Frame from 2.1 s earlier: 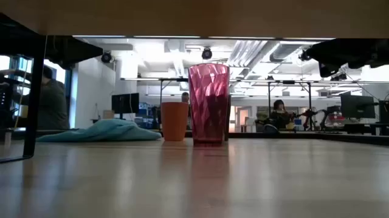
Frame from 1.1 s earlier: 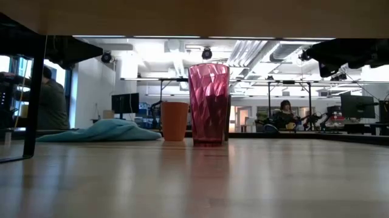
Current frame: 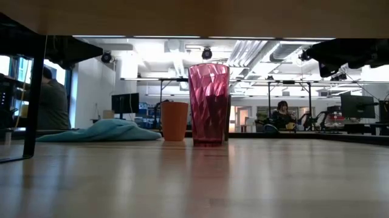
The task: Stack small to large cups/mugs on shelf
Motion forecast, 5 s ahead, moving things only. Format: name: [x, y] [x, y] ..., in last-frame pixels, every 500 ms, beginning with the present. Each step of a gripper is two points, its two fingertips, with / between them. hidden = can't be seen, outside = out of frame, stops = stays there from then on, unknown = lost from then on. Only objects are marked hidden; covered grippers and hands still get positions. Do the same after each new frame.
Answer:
left gripper: [103, 53]/[103, 50] [102, 47]/[101, 43] [102, 42]/[100, 37] [101, 39]/[98, 33] [99, 40]/[96, 34] [100, 44]/[98, 38] [100, 43]/[99, 38] [101, 46]/[100, 41] stops
right gripper: [306, 53]/[306, 50] [304, 52]/[306, 47] [302, 51]/[305, 44] [302, 48]/[305, 39] [303, 41]/[307, 32] [298, 18]/[303, 9] outside outside outside [229, 66]/[226, 59] [223, 68]/[218, 60]

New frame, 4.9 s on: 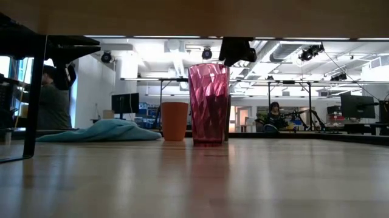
pink faceted translucent cup: [208, 104] [208, 104] [208, 104] [209, 104] [211, 103] [222, 90] [249, 49] [271, 16] hidden hidden hidden
right gripper: [225, 68]/[219, 60] [218, 69]/[212, 62] [214, 73]/[210, 68] [218, 82]/[213, 80] [218, 84]/[214, 83] [227, 73]/[223, 73] [241, 58]/[237, 57] outside outside outside outside

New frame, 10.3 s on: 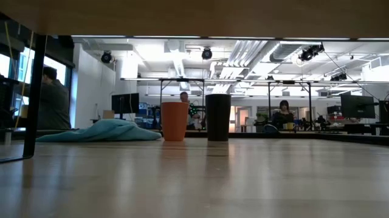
left gripper: outside outside outside [201, 62]/[204, 60] [207, 72]/[210, 69] [211, 79]/[215, 76] [211, 79]/[215, 76] [209, 81]/[213, 78] [207, 82]/[212, 78] [203, 86]/[213, 79] [203, 87]/[214, 80]

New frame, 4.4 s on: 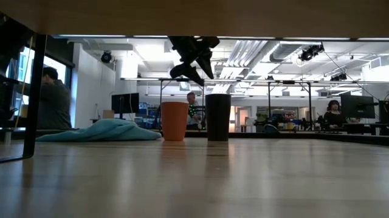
left gripper: [203, 86]/[213, 79] [203, 87]/[214, 80] [203, 88]/[214, 81] [204, 88]/[216, 81] [211, 82]/[222, 73] [214, 75]/[225, 65] [207, 81]/[219, 73] [200, 80]/[211, 73] [201, 70]/[210, 60] [193, 51]/[200, 41] [192, 52]/[198, 44]

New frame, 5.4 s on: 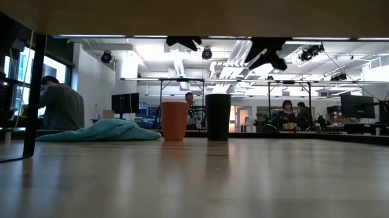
left gripper: [196, 51]/[201, 44] [195, 52]/[200, 45] [193, 54]/[199, 48] [192, 57]/[198, 50] [184, 60]/[189, 52] [181, 61]/[185, 54] [193, 59]/[196, 53] [197, 78]/[203, 72] [202, 87]/[211, 81] [205, 88]/[214, 82] [200, 76]/[209, 68]
right gripper: [249, 69]/[245, 62] [243, 81]/[237, 75] [242, 81]/[237, 75] [244, 76]/[238, 69] [229, 70]/[223, 62] [218, 69]/[211, 62] [228, 78]/[219, 74] outside outside outside outside

